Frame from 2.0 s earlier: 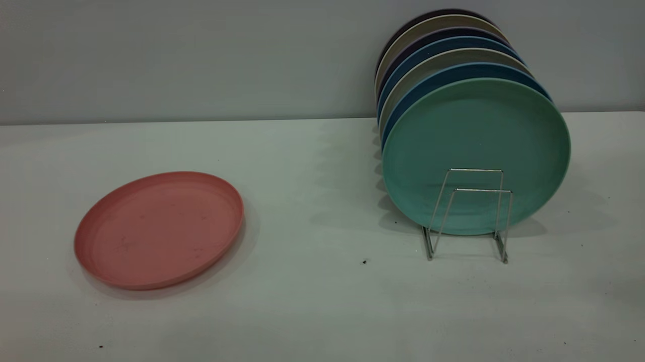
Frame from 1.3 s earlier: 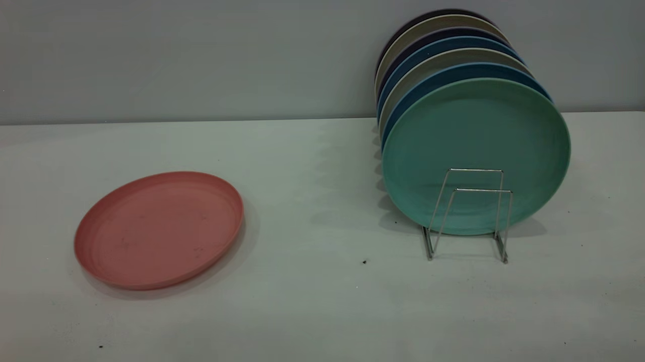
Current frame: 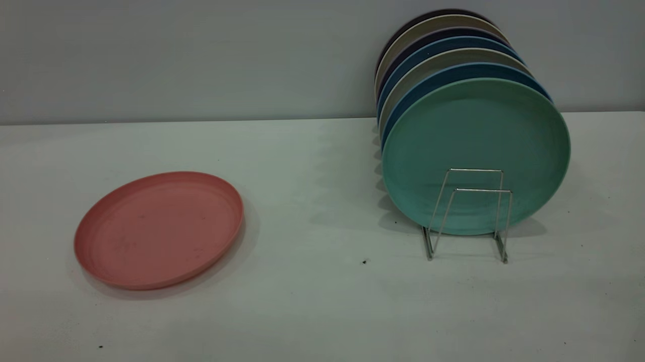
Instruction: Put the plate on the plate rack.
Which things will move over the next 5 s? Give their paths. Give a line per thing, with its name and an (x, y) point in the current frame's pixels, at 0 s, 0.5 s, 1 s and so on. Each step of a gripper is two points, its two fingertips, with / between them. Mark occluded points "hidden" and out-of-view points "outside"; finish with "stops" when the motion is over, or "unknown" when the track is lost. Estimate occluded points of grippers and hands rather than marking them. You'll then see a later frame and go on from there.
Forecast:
robot's left gripper: outside outside outside outside outside/(11, 231) (18, 240)/(52, 237) (35, 233)/(67, 230) (64, 234)/(93, 231) (74, 246)/(103, 245) (102, 230)/(109, 230) (106, 209)/(110, 209)
robot's right gripper: outside outside outside outside (590, 116)/(621, 110) (521, 119)/(549, 116) (510, 117)/(537, 113) (506, 108)/(533, 106) (504, 99)/(532, 98) stops

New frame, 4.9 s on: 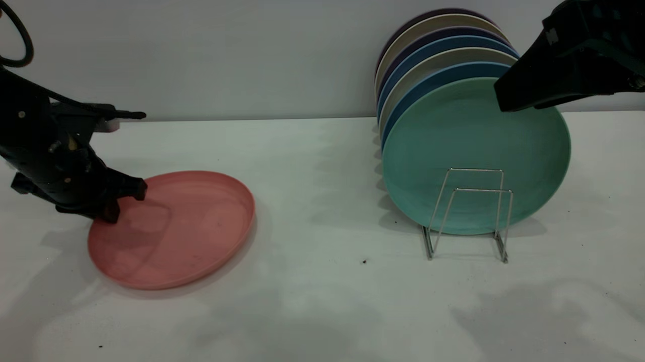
pink plate: (171, 230) (158, 217) (172, 225) (218, 242) (269, 247) (304, 242) (314, 240) (321, 241) (347, 227) (420, 225) (491, 207)
robot's left gripper: (108, 215)/(112, 215) (105, 161)/(107, 162) (127, 141)/(128, 141) (172, 148)/(172, 149) (238, 145)/(238, 146) (257, 137)/(257, 138) (265, 134)/(266, 135) (204, 144)/(216, 157) (70, 146)/(123, 174) outside/(38, 141) outside/(41, 145)
robot's right gripper: (504, 97)/(532, 96) (500, 107)/(526, 104) (458, 113)/(479, 110) (424, 155)/(441, 150) (399, 186)/(421, 178) (385, 199)/(407, 193) (372, 204)/(378, 201) (381, 213)/(385, 211) (396, 191)/(400, 188) (466, 180)/(470, 176) (529, 175)/(531, 168)

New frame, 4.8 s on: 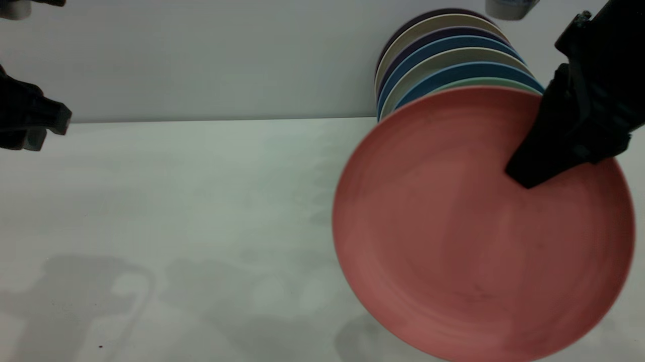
pink plate: (484, 225) (506, 167) (528, 109) (517, 84) (507, 102) (497, 119) (495, 149) (487, 171) (482, 176) stops
robot's left gripper: outside/(38, 136) (1, 144)/(45, 153) (1, 145)/(44, 154) (1, 145)/(44, 154) (1, 145)/(44, 154) (2, 145)/(45, 154) (2, 145)/(45, 153) (6, 144)/(49, 153) (8, 144)/(51, 152) outside/(41, 149) outside/(1, 67)
robot's right gripper: (519, 171)/(522, 166) (550, 143)/(551, 135) (550, 58)/(550, 47) (527, 32)/(527, 22) (510, 49)/(509, 39) (505, 67)/(505, 57) (499, 110)/(499, 101) (496, 112)/(497, 99) (494, 119)/(498, 89) (496, 83)/(509, 55) (533, 37)/(549, 20)

